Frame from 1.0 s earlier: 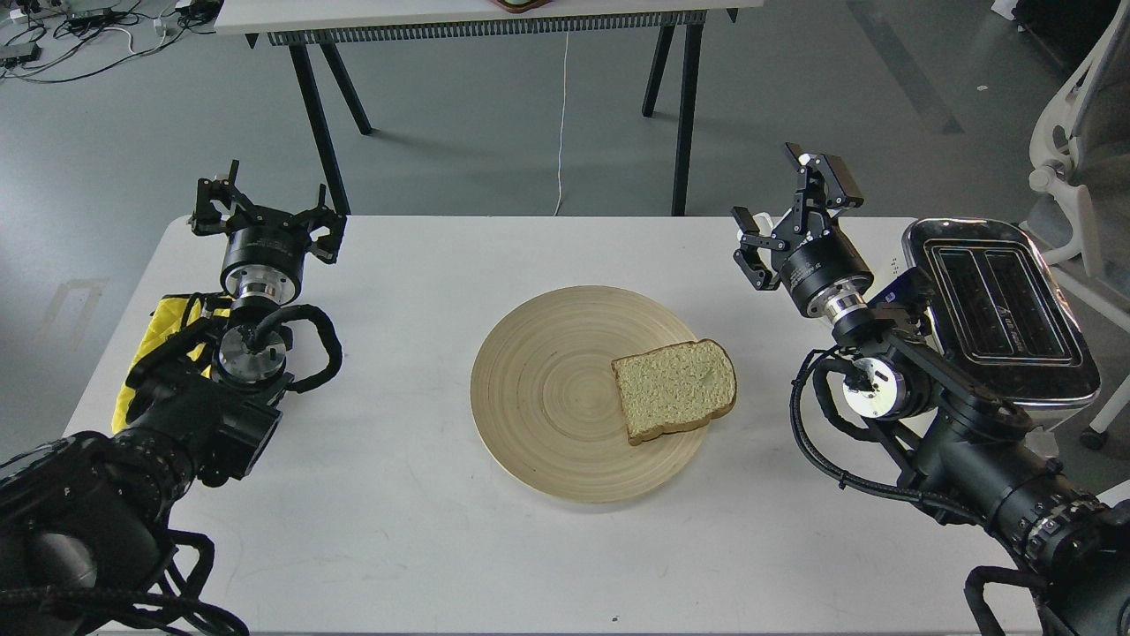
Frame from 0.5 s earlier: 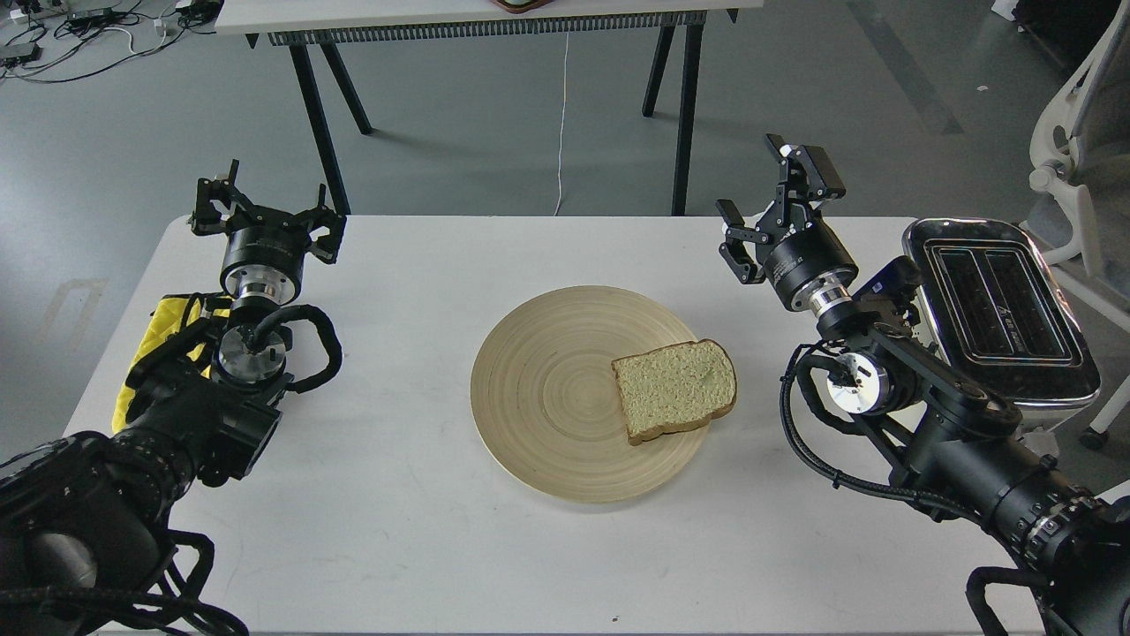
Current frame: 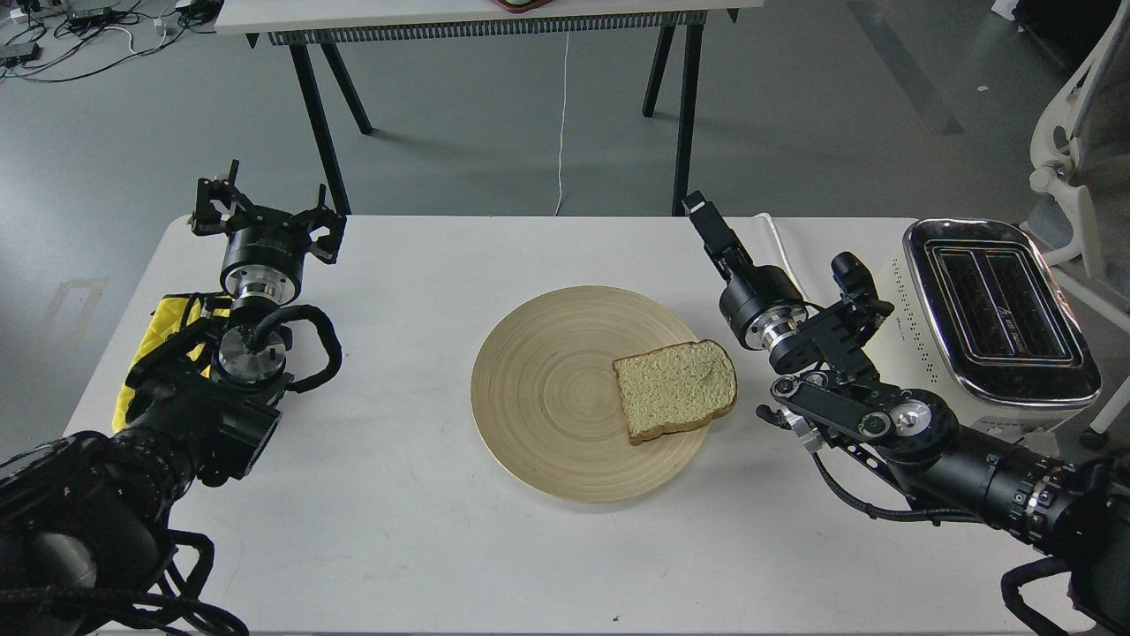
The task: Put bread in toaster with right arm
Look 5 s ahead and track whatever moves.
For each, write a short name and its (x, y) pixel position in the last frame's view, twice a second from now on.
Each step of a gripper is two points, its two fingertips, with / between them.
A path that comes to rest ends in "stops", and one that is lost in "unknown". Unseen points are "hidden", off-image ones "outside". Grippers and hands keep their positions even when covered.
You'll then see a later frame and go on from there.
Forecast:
slice of bread: (673, 389) (673, 389) (673, 389) (673, 389) (673, 389) (673, 389) (673, 389) (669, 387) (712, 322) (860, 232) (1077, 179)
robot's right gripper: (693, 192)/(717, 235) (730, 259)/(762, 296) (735, 307)/(768, 342) (716, 328)/(741, 358) (728, 344)/(746, 365) (734, 355)/(747, 370) (734, 359)/(742, 368) (731, 358)/(731, 358) (752, 290)/(752, 290) (966, 165)/(966, 165) outside

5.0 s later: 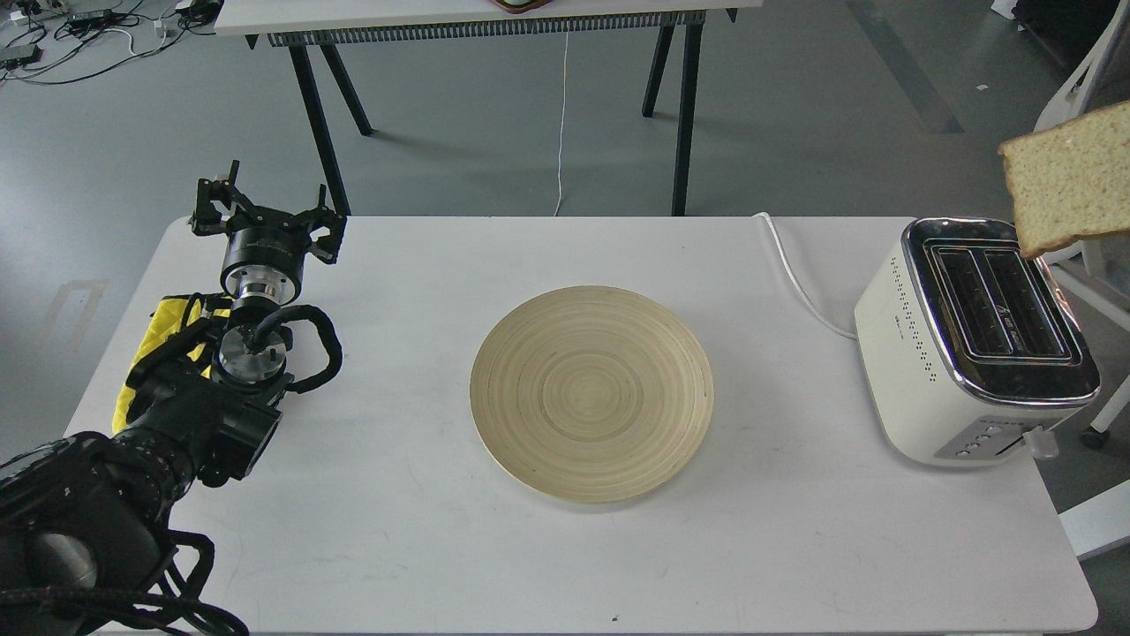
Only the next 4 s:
slice of bread: (1077, 177) (1072, 237) (1047, 263) (1048, 273) (1055, 279) (1030, 287) (983, 288) (964, 297) hidden
robot's right gripper: outside outside outside outside outside (1103, 238)/(1122, 258) (1055, 223)/(1081, 257) (997, 156)/(1009, 200) (877, 87)/(830, 155)

